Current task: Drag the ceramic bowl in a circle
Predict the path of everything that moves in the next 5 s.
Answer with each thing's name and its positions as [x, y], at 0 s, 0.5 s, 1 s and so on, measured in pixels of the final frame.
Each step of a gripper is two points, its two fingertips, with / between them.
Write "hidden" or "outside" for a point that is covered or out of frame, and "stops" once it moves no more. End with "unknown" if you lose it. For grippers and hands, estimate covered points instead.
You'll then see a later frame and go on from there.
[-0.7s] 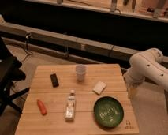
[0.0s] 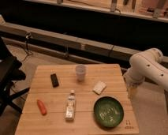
robot's right gripper: [130, 98]/[125, 79] [130, 98]/[125, 79] [130, 98]/[125, 79] [130, 100]/[123, 81] [130, 101]/[121, 82] [131, 103]/[118, 86] [131, 107]/[116, 90] [131, 110]/[114, 94] [129, 113]/[112, 97] [128, 115]/[111, 99] [127, 115]/[111, 100]

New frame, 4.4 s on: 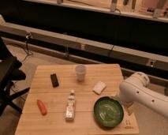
green ceramic bowl: [109, 112] [108, 112] [108, 111] [107, 111] [107, 110] [106, 110] [106, 109] [105, 109] [104, 109] [104, 108] [103, 108]
robot's right gripper: [128, 114]/[111, 99] [127, 115]/[111, 100] [127, 116]/[110, 101] [125, 116]/[109, 102] [125, 116]/[108, 102] [124, 116]/[107, 103] [123, 116]/[107, 102] [124, 116]/[108, 103] [125, 118]/[109, 104] [121, 115]/[110, 106] [117, 112]/[112, 107]

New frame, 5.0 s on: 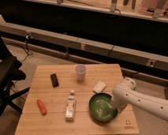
green ceramic bowl: [103, 108] [103, 107] [102, 107] [102, 106] [102, 106] [101, 105] [101, 105] [100, 104] [100, 104] stops
white sponge: [99, 87] [100, 87] [100, 86] [100, 86] [100, 85] [100, 85] [100, 84] [100, 84] [100, 83] stops
robot's right gripper: [117, 112]/[112, 107] [112, 107]/[110, 106] [111, 107]/[110, 106] [110, 107]/[109, 106] [109, 107]/[108, 106] [108, 107]/[107, 106] [106, 106]/[105, 106] [106, 106]/[104, 105] [105, 110]/[103, 109] [109, 116]/[108, 115] [110, 110]/[109, 109]

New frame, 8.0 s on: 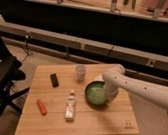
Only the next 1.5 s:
green ceramic bowl: [98, 93] [93, 95] [91, 96] [89, 97]
robot's right gripper: [109, 104]/[108, 103] [103, 103]/[102, 103] [103, 107]/[102, 106] [101, 105]/[100, 104]

